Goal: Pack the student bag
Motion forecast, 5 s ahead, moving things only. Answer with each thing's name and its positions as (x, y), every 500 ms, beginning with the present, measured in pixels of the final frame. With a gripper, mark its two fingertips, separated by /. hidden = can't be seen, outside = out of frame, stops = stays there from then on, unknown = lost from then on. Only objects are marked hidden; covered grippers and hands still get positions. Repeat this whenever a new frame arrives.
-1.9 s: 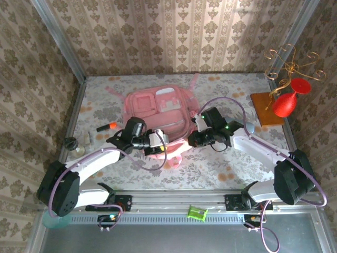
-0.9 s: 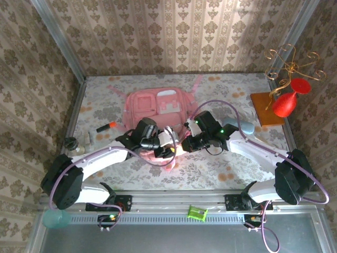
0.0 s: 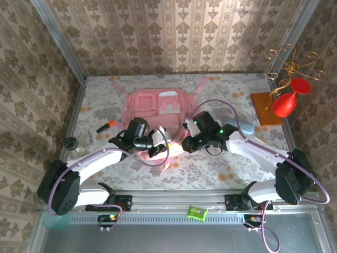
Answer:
robot's left gripper: (170, 144)/(170, 145) (166, 142)/(166, 143) (167, 139)/(171, 151) (176, 142)/(177, 144) (173, 141)/(173, 141) (169, 140)/(170, 141) (168, 141)/(169, 141) (166, 142)/(166, 142) (161, 141)/(162, 142) (159, 140)/(160, 141) (172, 146)/(173, 148)
robot's right gripper: (184, 147)/(184, 147) (182, 144)/(182, 144) (183, 148)/(183, 147) (181, 151)/(182, 151) (187, 143)/(187, 143) (185, 142)/(185, 142) (183, 144)/(184, 144) (190, 141)/(190, 140) (199, 135)/(200, 135) (199, 130)/(200, 130) (205, 121)/(214, 122)

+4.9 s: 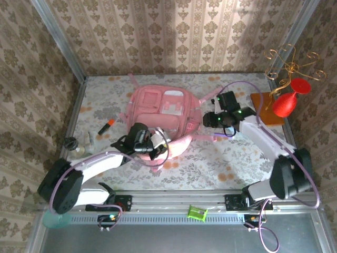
pink backpack: (163, 121) (163, 122) (163, 122) (167, 122) (165, 121) (167, 121) (167, 116) (167, 114) stops
robot's left gripper: (168, 145)/(169, 146) (157, 124)/(168, 133) (135, 129)/(148, 127) (136, 117)/(148, 114) (127, 110)/(141, 106) (136, 131)/(148, 128) (138, 118)/(149, 114) (130, 103)/(142, 100) (137, 124)/(150, 122) (141, 118)/(153, 116) (166, 131)/(176, 132)
robot's right gripper: (205, 122)/(213, 122) (190, 128)/(199, 125) (185, 129)/(194, 127) (175, 145)/(181, 143) (181, 126)/(190, 123) (188, 123)/(197, 123) (186, 125)/(194, 126) (185, 122)/(195, 121) (190, 110)/(202, 110) (191, 119)/(201, 120) (188, 119)/(197, 118)

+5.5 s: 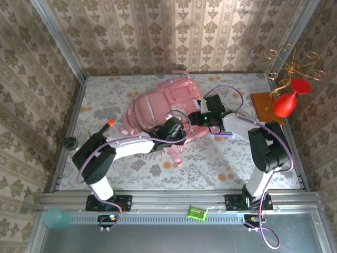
robot's left gripper: (178, 134)/(184, 135) (178, 134)/(184, 134) (179, 132)/(182, 132) (179, 133)/(180, 132) (177, 133)/(178, 133) (176, 133)/(180, 133) (177, 133)/(178, 133) (175, 132)/(175, 132) (170, 133)/(170, 133) (171, 134)/(172, 134) (171, 135)/(173, 135)

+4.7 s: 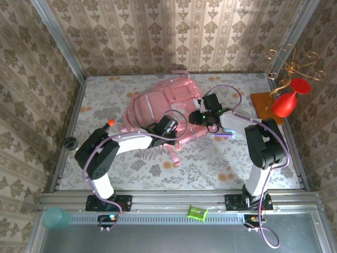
pink backpack: (167, 112) (167, 112) (167, 112) (166, 112) (170, 113) (170, 114) (171, 113) (176, 110) stops
robot's left gripper: (171, 135)/(172, 135) (172, 134)/(172, 135) (160, 135)/(160, 135) (158, 135)/(158, 135) (163, 139)/(163, 139) (165, 140)/(165, 140) (165, 140)/(165, 140) (154, 139)/(155, 139) (162, 139)/(165, 140) (169, 136)/(175, 138) (169, 138)/(175, 141)
robot's right gripper: (192, 120)/(198, 121) (192, 120)/(198, 121) (193, 120)/(198, 121) (188, 119)/(197, 120) (175, 138)/(184, 139) (177, 130)/(186, 135) (185, 127)/(185, 127) (195, 120)/(196, 120) stops

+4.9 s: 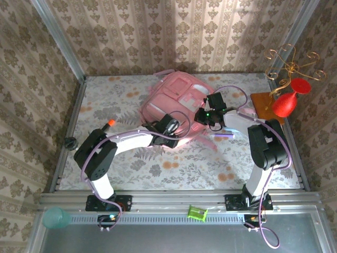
pink backpack: (178, 109) (178, 109) (178, 110) (178, 111) (178, 113) (177, 114) (177, 115) (177, 116) stops
robot's left gripper: (168, 138)/(175, 141) (171, 139)/(172, 139) (165, 139)/(165, 139) (160, 136)/(160, 136) (165, 139)/(165, 139) (167, 142)/(167, 142) (163, 143)/(164, 143) (157, 140)/(157, 140) (166, 145)/(166, 145) (167, 145)/(167, 145) (163, 145)/(163, 145)
robot's right gripper: (195, 120)/(196, 120) (196, 120)/(196, 120) (197, 121)/(197, 121) (197, 121)/(197, 121) (191, 124)/(199, 125) (183, 133)/(191, 137) (189, 133)/(189, 133) (196, 130)/(196, 130) (196, 124)/(205, 126) (189, 136)/(198, 139) (196, 134)/(196, 134)

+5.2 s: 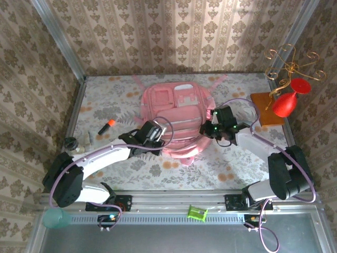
robot's left gripper: (160, 144)/(160, 144) (161, 143)/(161, 143) (167, 147)/(167, 147) (165, 145)/(165, 145) (153, 136)/(153, 136) (149, 132)/(150, 132) (146, 125)/(146, 125) (140, 122)/(146, 122) (152, 112)/(168, 123) (173, 113)/(183, 127) (167, 109)/(169, 110)
robot's right gripper: (201, 131)/(201, 131) (201, 124)/(203, 125) (194, 128)/(198, 131) (203, 124)/(203, 124) (203, 121)/(203, 122) (201, 120)/(201, 120) (201, 118)/(202, 119) (202, 116)/(202, 116) (193, 115)/(194, 116) (192, 114)/(192, 114) (212, 106)/(226, 111)

